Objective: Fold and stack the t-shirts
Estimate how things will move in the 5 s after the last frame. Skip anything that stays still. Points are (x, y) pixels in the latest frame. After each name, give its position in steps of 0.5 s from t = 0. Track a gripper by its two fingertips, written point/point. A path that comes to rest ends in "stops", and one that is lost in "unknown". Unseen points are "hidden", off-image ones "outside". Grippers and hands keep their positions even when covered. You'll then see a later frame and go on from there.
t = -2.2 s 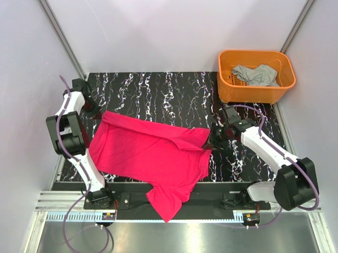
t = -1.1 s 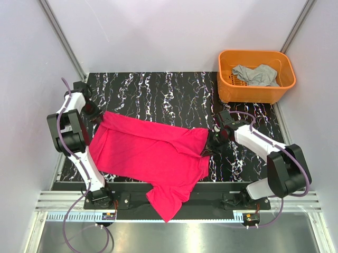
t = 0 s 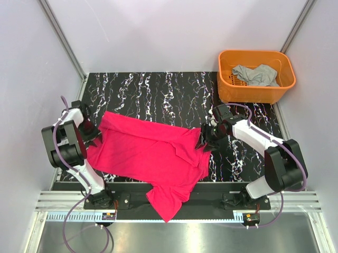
red t-shirt: (154, 156) (152, 156) (150, 156) (150, 156) (150, 156) (163, 152) (177, 148) (180, 148) (180, 148) (179, 148) (177, 149)
robot's left gripper: (97, 146)/(101, 142) (97, 145)/(97, 145) (92, 143)/(93, 142) (87, 140)/(93, 135) (93, 135)/(99, 131) (98, 131)/(104, 126) (108, 132)/(115, 127) (112, 143)/(117, 140) (109, 150)/(114, 146) (110, 150)/(110, 149) (108, 148)/(108, 148)
robot's right gripper: (196, 149)/(203, 151) (196, 150)/(203, 152) (195, 148)/(203, 151) (200, 132)/(210, 136) (202, 134)/(210, 137) (211, 133)/(211, 133) (236, 129)/(239, 130) (221, 120)/(228, 122) (210, 131)/(217, 133) (209, 133)/(216, 135) (190, 136)/(196, 137)

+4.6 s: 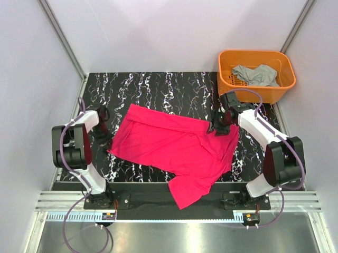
red t-shirt: (179, 148) (176, 149) (174, 151) (173, 151) (173, 151) (173, 151) (171, 151) stops
robot's left gripper: (109, 149)/(109, 149) (108, 148)/(108, 148) (103, 156)/(103, 156) (105, 135)/(114, 128) (119, 132)/(128, 129) (121, 131)/(125, 130) (115, 129)/(115, 129) (108, 129)/(110, 129) (100, 141)/(105, 139) (101, 151)/(105, 147) (101, 157)/(103, 155)
robot's right gripper: (208, 133)/(215, 135) (183, 136)/(187, 136) (188, 140)/(188, 140) (188, 140)/(188, 140) (186, 139)/(186, 139) (186, 140)/(186, 140) (186, 141)/(186, 141) stops

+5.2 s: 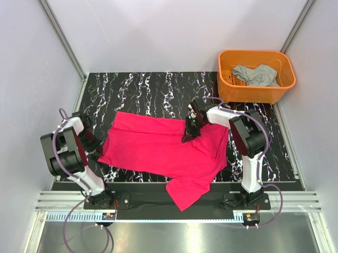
red t-shirt: (168, 152) (168, 152) (168, 152) (168, 152) (167, 152) (162, 153) (162, 153) (162, 153) (162, 153) (161, 152) (154, 140)
robot's left gripper: (101, 157)/(101, 156) (96, 159)/(98, 156) (95, 149)/(101, 144) (95, 161)/(98, 158) (98, 161)/(98, 161) (89, 162)/(89, 162) (86, 150)/(94, 139) (102, 122)/(115, 116) (106, 125)/(115, 120) (108, 123)/(109, 123) (97, 117)/(102, 111)
robot's right gripper: (183, 142)/(183, 142) (183, 142)/(183, 142) (183, 139)/(183, 139) (182, 139)/(183, 140) (182, 140)/(183, 140) (183, 143)/(183, 143) (182, 136)/(188, 137) (209, 121)/(222, 127) (214, 126)/(222, 129) (215, 123)/(216, 124) (206, 106)/(208, 106)

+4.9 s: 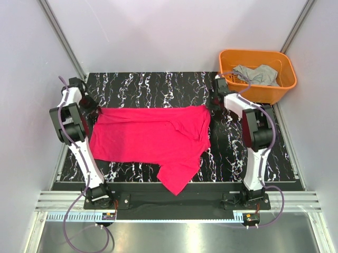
robot's left gripper: (99, 116)/(102, 114) (94, 119)/(99, 114) (102, 127)/(106, 121) (100, 126)/(103, 122) (100, 125)/(101, 122) (100, 123)/(102, 119) stops
robot's right gripper: (207, 108)/(208, 108) (202, 105)/(210, 107) (196, 133)/(200, 135) (193, 132)/(197, 134) (194, 134)/(198, 136) (194, 135)/(198, 137) (194, 136)/(198, 138) (197, 135)/(201, 137) (198, 138)/(198, 138) (198, 131)/(198, 131) (200, 140)/(200, 140)

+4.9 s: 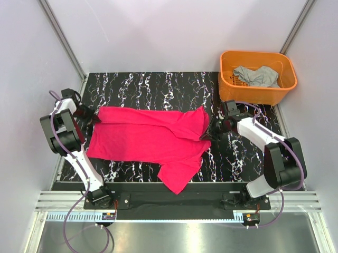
robot's left gripper: (100, 121)/(100, 121) (99, 123)/(99, 123) (95, 126)/(99, 121) (107, 110)/(110, 106) (107, 117)/(110, 113) (107, 118)/(110, 114) (94, 123)/(102, 115) (88, 156)/(93, 148) (90, 161)/(94, 155) (91, 160)/(91, 159) (91, 159)/(91, 159)
robot's right gripper: (200, 139)/(200, 139) (198, 146)/(198, 146) (196, 143)/(203, 147) (201, 108)/(210, 110) (199, 111)/(207, 112) (215, 113)/(215, 113) (203, 117)/(219, 117) (183, 164)/(194, 165) (177, 174)/(188, 177) (184, 182)/(191, 186) (181, 185)/(184, 187)

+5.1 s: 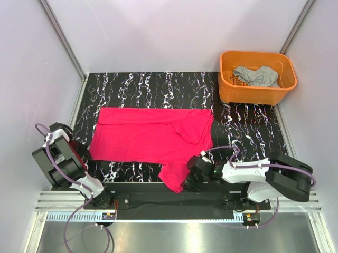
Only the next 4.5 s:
red t-shirt: (156, 140) (157, 143) (156, 136) (155, 131) stops
robot's left gripper: (91, 159)/(91, 159) (90, 160)/(90, 160) (91, 153)/(91, 153) (95, 131)/(95, 131) (98, 129)/(98, 129) (99, 127)/(99, 127) (97, 129)/(101, 124) (101, 124)/(106, 119) (114, 136)/(117, 132) (114, 138)/(117, 134)
robot's right gripper: (182, 186)/(182, 186) (190, 185)/(190, 185) (195, 156)/(195, 156) (196, 123)/(196, 123) (192, 118)/(192, 118) (194, 117)/(194, 117) (193, 115)/(193, 116) (201, 123)/(211, 126) (200, 142)/(209, 143) (204, 142)/(209, 142)

